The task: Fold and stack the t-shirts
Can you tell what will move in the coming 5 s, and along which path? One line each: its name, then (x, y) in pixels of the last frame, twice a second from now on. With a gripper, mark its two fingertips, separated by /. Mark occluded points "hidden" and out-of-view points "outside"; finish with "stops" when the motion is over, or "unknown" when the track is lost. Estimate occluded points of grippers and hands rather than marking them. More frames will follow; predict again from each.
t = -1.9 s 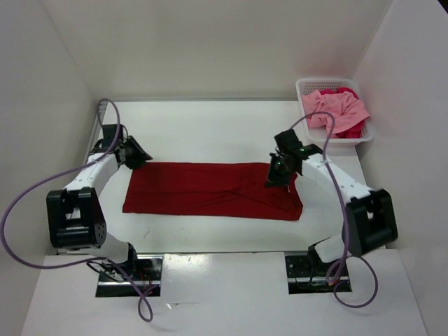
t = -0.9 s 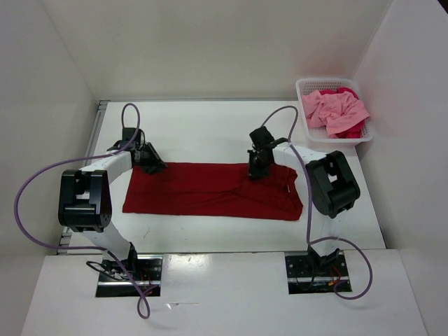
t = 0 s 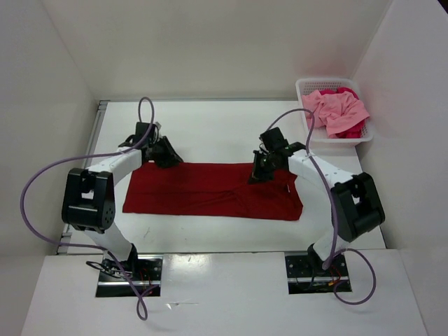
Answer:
dark red t-shirt: (214, 190) (213, 188) (202, 176) (202, 175) (202, 175) (191, 164) (188, 162) (196, 164) (205, 165) (224, 164) (232, 163)
robot's left gripper: (178, 163)/(182, 161) (168, 170)/(170, 168) (166, 167)/(169, 164) (172, 160)/(173, 159) (172, 151)/(172, 151) (178, 154)/(179, 153) (179, 153)/(184, 149) (161, 166)/(167, 162) (163, 168)/(169, 163) (184, 184)/(192, 180) (197, 218)/(207, 215)
robot's right gripper: (249, 182)/(249, 182) (269, 173)/(269, 173) (237, 123)/(237, 123) (253, 98)/(253, 98) (271, 169)/(271, 169) (245, 123)/(245, 123) (241, 118)/(246, 120) (200, 192)/(208, 194) (200, 187)/(200, 187) (252, 181)/(259, 185) (260, 205)/(267, 210)

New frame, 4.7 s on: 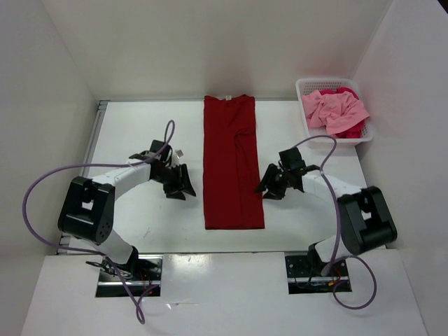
dark red t-shirt: (232, 163) (232, 163) (231, 165) (231, 164) (232, 154) (233, 145) stops
robot's left gripper: (186, 198)/(195, 195) (199, 220)/(208, 218) (205, 224)/(208, 224) (199, 234)/(199, 234) (202, 175)/(202, 175) (203, 148)/(203, 148) (198, 141)/(203, 138) (221, 165)/(224, 164) (213, 180)/(216, 179) (208, 184)/(214, 182) (200, 180)/(208, 177)
robot's right gripper: (255, 191)/(263, 196) (258, 210)/(264, 215) (258, 224)/(260, 226) (254, 240)/(254, 240) (258, 181)/(258, 181) (259, 150)/(259, 150) (258, 143)/(263, 147) (241, 150)/(241, 150) (231, 159)/(231, 159) (225, 123)/(225, 123) (254, 163)/(260, 166)

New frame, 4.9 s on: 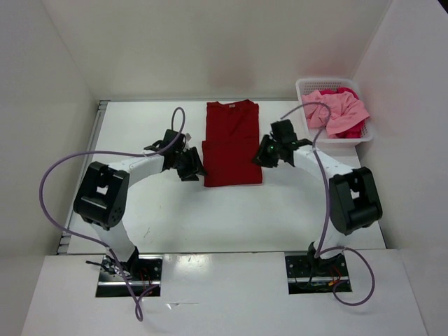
dark red t-shirt: (232, 144) (232, 145) (231, 152) (231, 153) (232, 151) (232, 148) (232, 148) (234, 148) (147, 136) (117, 138) (111, 138)
robot's left gripper: (200, 179)/(208, 175) (204, 185)/(210, 182) (207, 185)/(207, 185) (191, 204)/(191, 204) (210, 137)/(210, 137) (202, 117)/(208, 112) (192, 151)/(204, 144) (214, 149)/(214, 149) (122, 145)/(127, 136) (119, 150)/(125, 138) (198, 163)/(204, 160)
robot's right gripper: (252, 161)/(256, 163) (258, 180)/(265, 186) (258, 182)/(258, 182) (252, 214)/(252, 214) (262, 147)/(262, 147) (257, 126)/(259, 128) (261, 134)/(270, 140) (264, 153)/(273, 159) (260, 158)/(268, 163) (252, 155)/(255, 157) (318, 91)/(328, 100)

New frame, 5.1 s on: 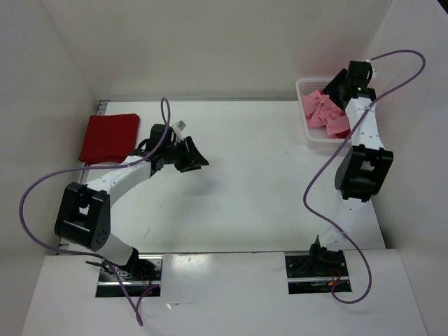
light pink t-shirt: (334, 111) (334, 111) (324, 96) (288, 115) (230, 161) (209, 177) (209, 177) (209, 177) (200, 169) (190, 161) (179, 163)
robot's left gripper: (201, 166)/(208, 163) (208, 178)/(215, 175) (211, 162)/(218, 159) (188, 138)/(195, 132) (142, 140)/(146, 131) (179, 158)/(187, 154) (185, 161)/(195, 156) (212, 182)/(225, 185) (219, 178)/(219, 178) (167, 110)/(167, 110) (149, 118)/(149, 118)
robot's right gripper: (324, 92)/(335, 102) (327, 97)/(331, 99) (331, 82)/(331, 82) (250, 33)/(250, 33) (255, 118)/(258, 122) (237, 155)/(239, 156) (213, 197)/(219, 197) (266, 168)/(272, 172) (258, 188)/(265, 192) (241, 198)/(249, 202) (206, 193)/(217, 196)

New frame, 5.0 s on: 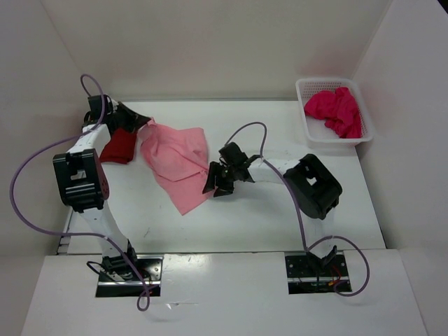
light pink t-shirt: (178, 163) (180, 161) (181, 159) (181, 161) (182, 161) (216, 165) (229, 167) (223, 165) stops
robot's left gripper: (150, 119)/(150, 119) (154, 116)/(154, 116) (147, 100)/(147, 100) (152, 105)/(152, 105) (158, 102)/(158, 102) (137, 107)/(137, 107) (141, 152)/(143, 140) (196, 178)/(204, 175) (203, 199)/(209, 200) (196, 155)/(196, 155) (189, 139)/(196, 138)
robot's right gripper: (204, 192)/(214, 195) (215, 176)/(215, 176) (234, 143)/(239, 144) (221, 179)/(230, 182) (207, 190)/(207, 190) (269, 128)/(269, 128) (250, 119)/(257, 123) (259, 159)/(260, 160) (258, 164)/(263, 167) (252, 154)/(259, 158) (243, 149)/(252, 153)

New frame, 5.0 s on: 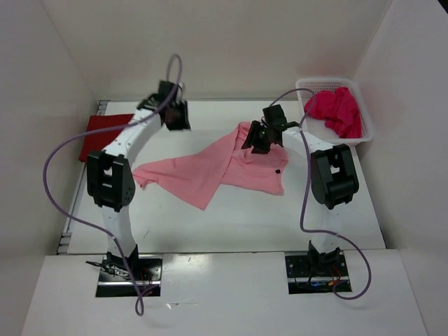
light pink t-shirt: (223, 165) (223, 165) (223, 165) (223, 164) (214, 157) (210, 164) stops
robot's left gripper: (185, 129)/(191, 128) (195, 193)/(205, 194) (199, 200)/(209, 202) (199, 192)/(199, 192) (177, 130)/(177, 130) (164, 97)/(172, 94) (142, 143)/(150, 138) (127, 181)/(133, 172) (133, 178)/(133, 178) (135, 170)/(135, 170) (137, 167)/(137, 167)
robot's right gripper: (243, 148)/(252, 152) (245, 154)/(253, 157) (242, 151)/(251, 154) (241, 152)/(243, 154) (243, 163)/(243, 163) (244, 216)/(246, 216) (247, 197)/(247, 197) (244, 193)/(246, 193) (242, 191)/(248, 192) (242, 194)/(247, 195) (249, 199)/(249, 199)

